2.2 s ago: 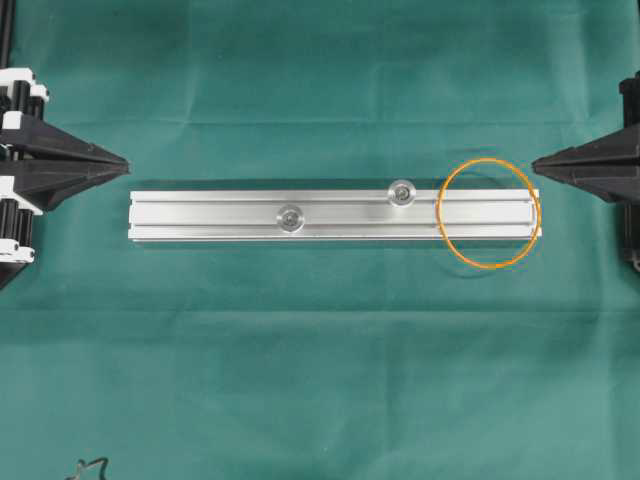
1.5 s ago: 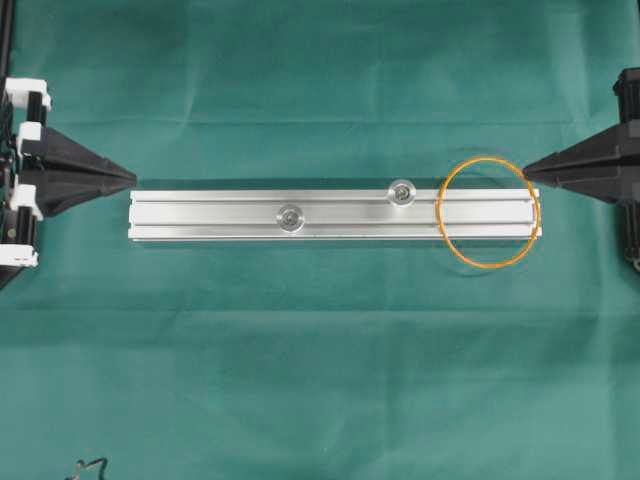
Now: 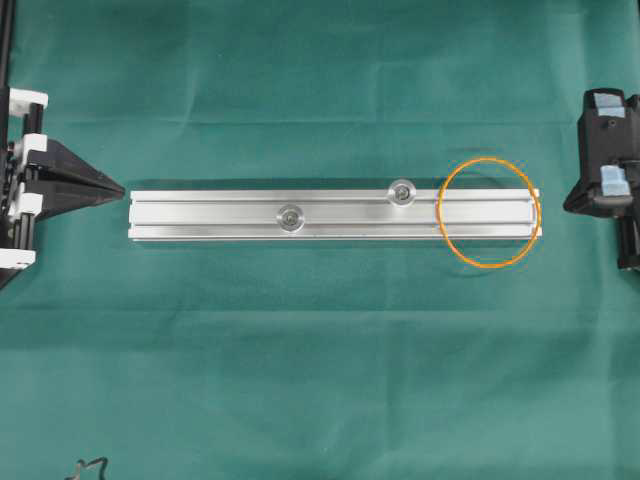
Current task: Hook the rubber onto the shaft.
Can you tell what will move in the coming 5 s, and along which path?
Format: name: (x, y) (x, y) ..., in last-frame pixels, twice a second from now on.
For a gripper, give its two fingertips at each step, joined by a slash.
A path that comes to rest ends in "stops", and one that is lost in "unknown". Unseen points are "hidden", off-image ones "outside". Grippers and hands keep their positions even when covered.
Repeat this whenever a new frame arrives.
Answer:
right gripper: (564, 204)/(564, 209) (562, 204)/(562, 209) (566, 202)/(566, 208) (566, 193)/(566, 218) (565, 182)/(565, 230) (553, 187)/(553, 239) (535, 199)/(535, 249) (512, 221)/(512, 268) (498, 240)/(501, 284) (491, 250)/(494, 292) (484, 254)/(487, 294)

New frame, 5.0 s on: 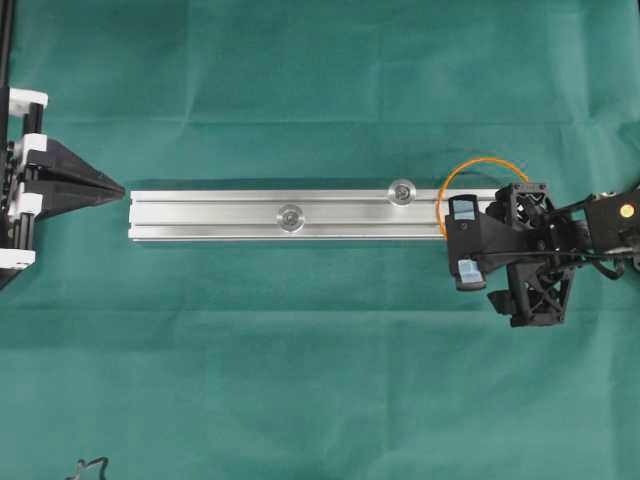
orange rubber ring: (488, 213) (488, 213) (487, 215) (487, 215) (493, 212) (500, 203) (500, 192) (468, 193) (419, 197) (401, 202) (401, 201)
right gripper: (484, 254)/(487, 294) (483, 256)/(486, 292) (485, 270)/(485, 275) (485, 270)/(485, 275) (495, 260)/(496, 265) (505, 249)/(506, 254) (506, 242)/(507, 247) (473, 244)/(474, 249) (424, 251)/(425, 256) (405, 256)/(406, 261) (405, 256)/(406, 261)

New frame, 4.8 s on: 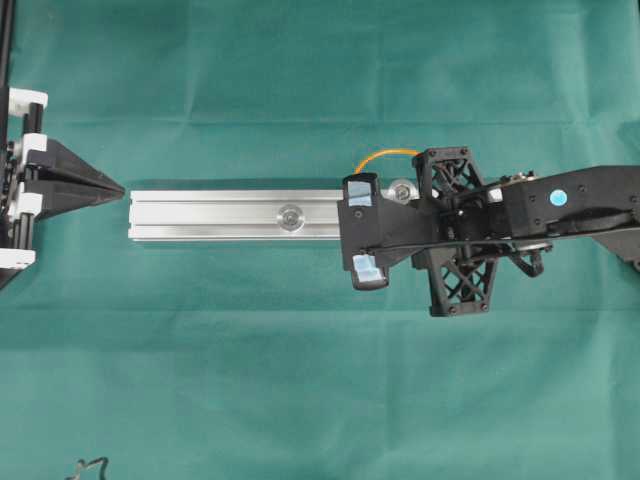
orange rubber ring: (401, 201) (401, 202) (401, 202) (400, 213) (398, 228) (400, 234) (402, 241) (402, 242) (400, 242) (392, 241) (380, 240)
right gripper: (405, 256)/(406, 261) (405, 256)/(406, 261) (405, 256)/(406, 261) (406, 266)/(407, 271) (406, 280)/(407, 285) (408, 291)/(409, 296) (411, 302)/(412, 307) (408, 301)/(408, 306) (401, 299)/(401, 304) (377, 296)/(376, 301) (355, 290)/(352, 294)

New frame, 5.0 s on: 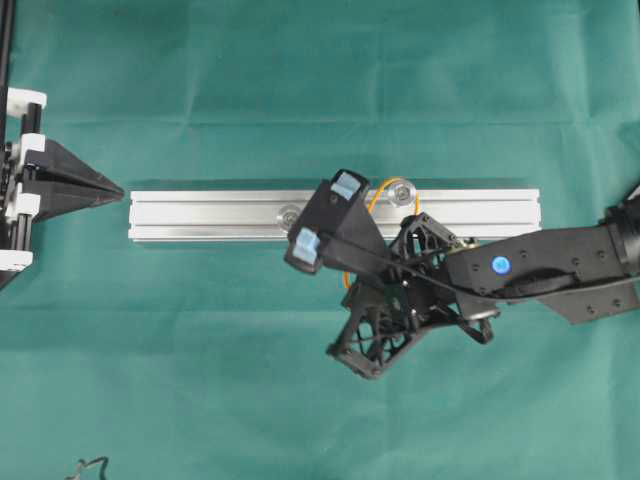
orange rubber ring: (380, 240) (362, 229) (352, 220) (347, 213) (346, 210) (344, 206) (343, 202) (341, 201) (339, 200) stops
right gripper: (355, 290)/(352, 294) (322, 266)/(318, 269) (302, 246)/(298, 249) (293, 233)/(289, 236) (287, 225)/(282, 228) (281, 216)/(276, 219) (276, 210)/(271, 213) (274, 207)/(269, 210) (270, 205)/(265, 208) (266, 206)/(261, 209) (265, 209)/(260, 212)

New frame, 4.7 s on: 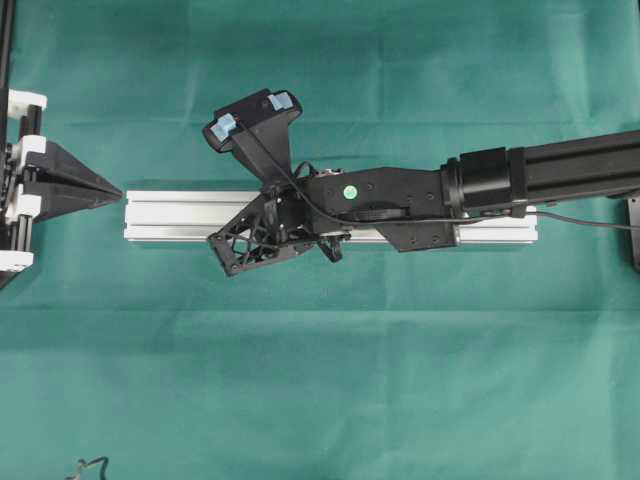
right gripper: (265, 207)/(260, 210) (265, 210)/(260, 213) (265, 213)/(260, 216) (265, 216)/(260, 219) (267, 223)/(262, 226) (273, 230)/(268, 233) (282, 237)/(277, 240) (298, 240)/(293, 243) (308, 239)/(296, 246) (317, 237)/(297, 249) (326, 234)/(297, 252)

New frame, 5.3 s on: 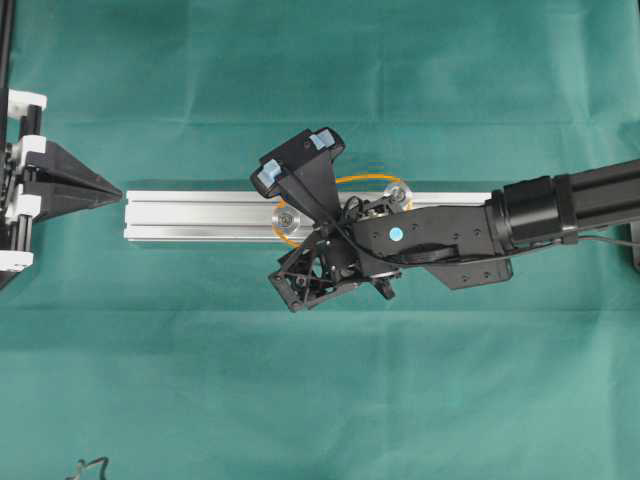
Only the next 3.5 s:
right gripper: (328, 234)/(297, 253) (330, 227)/(298, 247) (343, 213)/(309, 234) (357, 207)/(322, 230) (353, 208)/(326, 237) (348, 205)/(332, 243) (352, 201)/(343, 241) (379, 195)/(371, 235)

